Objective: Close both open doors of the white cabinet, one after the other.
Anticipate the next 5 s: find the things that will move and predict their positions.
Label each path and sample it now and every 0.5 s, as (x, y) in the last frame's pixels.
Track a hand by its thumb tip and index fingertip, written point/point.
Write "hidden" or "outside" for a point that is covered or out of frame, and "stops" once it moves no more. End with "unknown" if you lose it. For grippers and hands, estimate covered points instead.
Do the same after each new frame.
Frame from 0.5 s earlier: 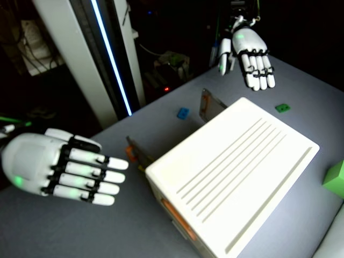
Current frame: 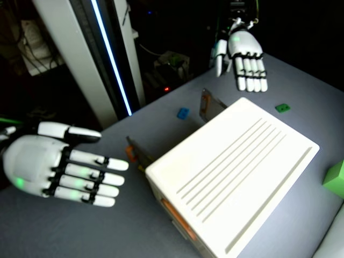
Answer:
translucent cabinet door with orange handle: (213, 110) (213, 110) (213, 110) (208, 114) (206, 118) (205, 120) hidden hidden hidden hidden hidden
translucent cabinet door with orange handle: (141, 157) (141, 157) (141, 157) (141, 157) (141, 157) (141, 157) (141, 157) (141, 157) (147, 153) (166, 149) (165, 149)
left robot hand: (100, 135)/(127, 166) (100, 136)/(128, 166) (101, 137)/(128, 166) (101, 137)/(129, 165) (101, 137)/(129, 165) (101, 137)/(130, 164) (102, 137)/(130, 164) (103, 132)/(132, 160) (112, 126)/(143, 152) (117, 123)/(149, 145) (125, 117)/(158, 136)
right robot hand: (218, 76)/(242, 90) (212, 79)/(230, 96) (205, 83)/(219, 101) (199, 83)/(211, 102) (194, 85)/(205, 104) (189, 87)/(198, 107) (188, 90)/(196, 111) (189, 89)/(196, 109) (202, 83)/(217, 102) (220, 75)/(246, 88) (221, 73)/(249, 85)

